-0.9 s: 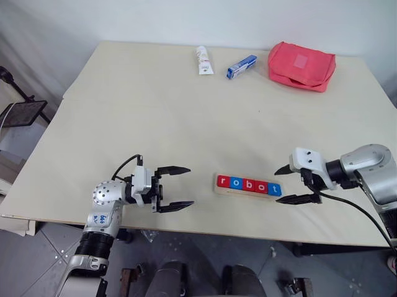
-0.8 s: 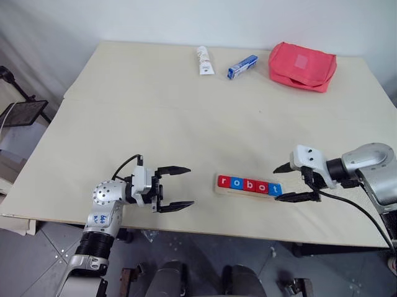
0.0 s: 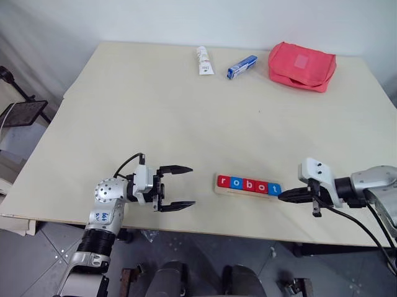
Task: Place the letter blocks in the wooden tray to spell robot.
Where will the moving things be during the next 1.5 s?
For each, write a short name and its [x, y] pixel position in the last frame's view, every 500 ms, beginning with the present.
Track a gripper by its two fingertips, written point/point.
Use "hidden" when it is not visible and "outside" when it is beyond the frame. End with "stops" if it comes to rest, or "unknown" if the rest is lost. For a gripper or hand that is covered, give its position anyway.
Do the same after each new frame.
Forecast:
left gripper: [193, 170]/[195, 202] [181, 160]/[187, 190] [170, 150]/[178, 179] [161, 148]/[170, 175]
right gripper: [278, 196]/[278, 198] [292, 189]/[290, 202] [306, 182]/[302, 207] [315, 186]/[311, 213]

